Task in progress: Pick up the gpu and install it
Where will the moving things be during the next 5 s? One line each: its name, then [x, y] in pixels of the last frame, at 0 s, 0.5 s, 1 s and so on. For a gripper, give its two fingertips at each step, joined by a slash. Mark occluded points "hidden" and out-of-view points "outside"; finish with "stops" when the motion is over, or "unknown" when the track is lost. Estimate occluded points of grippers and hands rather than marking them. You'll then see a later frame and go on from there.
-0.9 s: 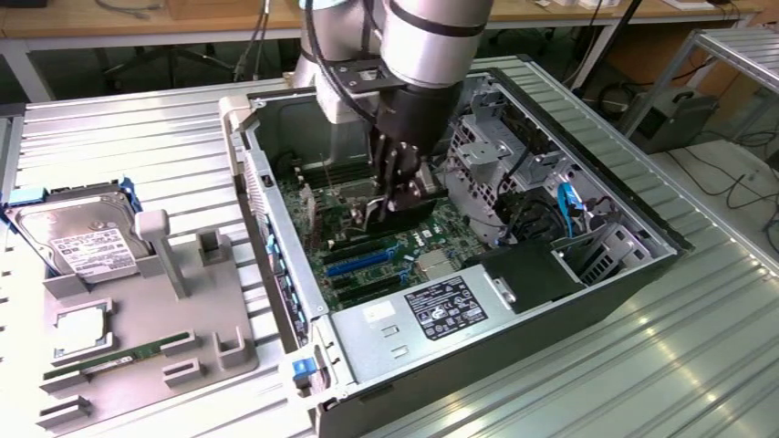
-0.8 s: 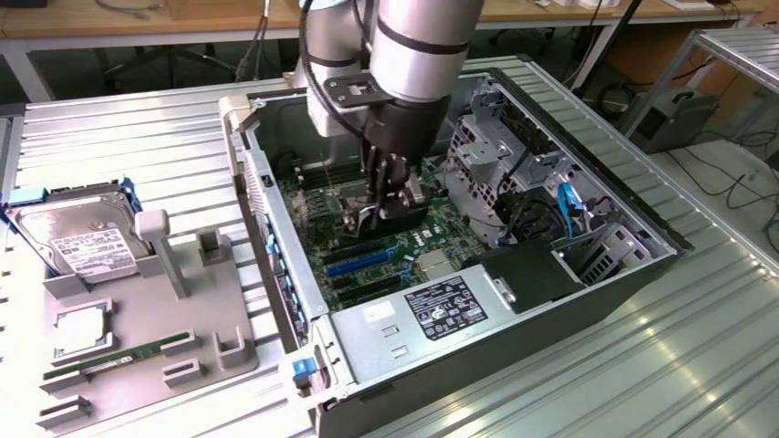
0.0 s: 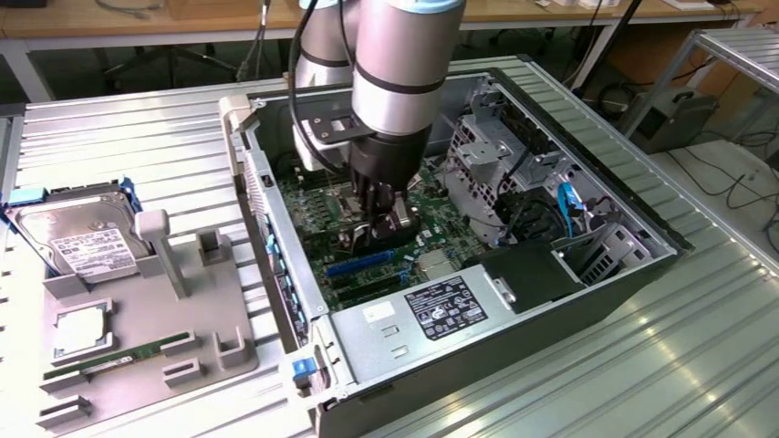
gripper: [369, 231]/[374, 241] [370, 233]/[376, 243] [369, 237]/[374, 247] [368, 239]/[373, 249] [366, 239]/[371, 249] [365, 240]/[370, 249] [363, 241]/[368, 251] [361, 243]/[366, 252] [361, 245]/[366, 255] [360, 244]/[366, 256] [361, 235]/[368, 250]

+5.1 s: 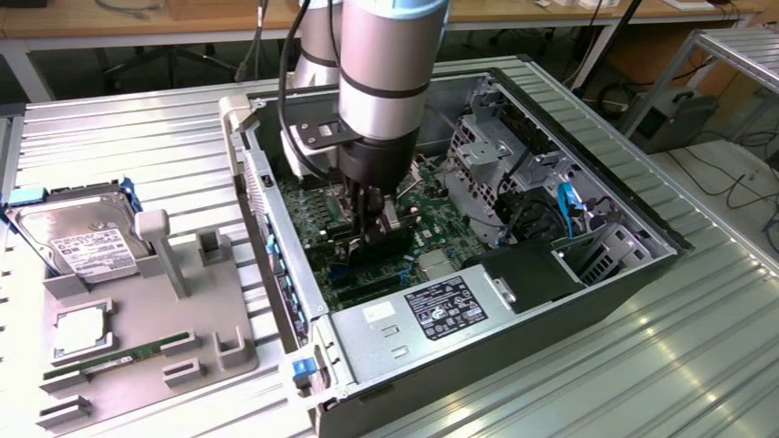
gripper: [361, 232]/[369, 247] [362, 230]/[368, 243] [361, 234]/[362, 236] [356, 231]/[356, 232] [355, 233]/[355, 233] [354, 235]/[354, 235] [352, 238]/[352, 239] [352, 239]/[352, 239] [353, 227]/[353, 228] stops

